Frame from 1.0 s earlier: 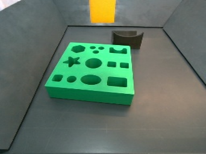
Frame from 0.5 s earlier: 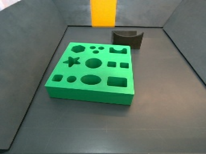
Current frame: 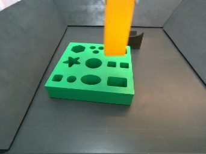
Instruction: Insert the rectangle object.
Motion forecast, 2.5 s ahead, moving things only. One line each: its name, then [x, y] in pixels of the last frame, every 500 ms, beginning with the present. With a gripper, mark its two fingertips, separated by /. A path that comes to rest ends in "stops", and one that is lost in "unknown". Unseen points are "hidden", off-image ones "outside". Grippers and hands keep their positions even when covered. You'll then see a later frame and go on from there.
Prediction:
orange rectangular block: [118, 21] [125, 30] [124, 44] [122, 52] [122, 58] [122, 65]
gripper: [130, 3]/[111, 3] [138, 15]/[119, 15] [134, 37]/[117, 36] [133, 46]/[115, 45] [133, 49]/[115, 47] [131, 67]/[115, 65]

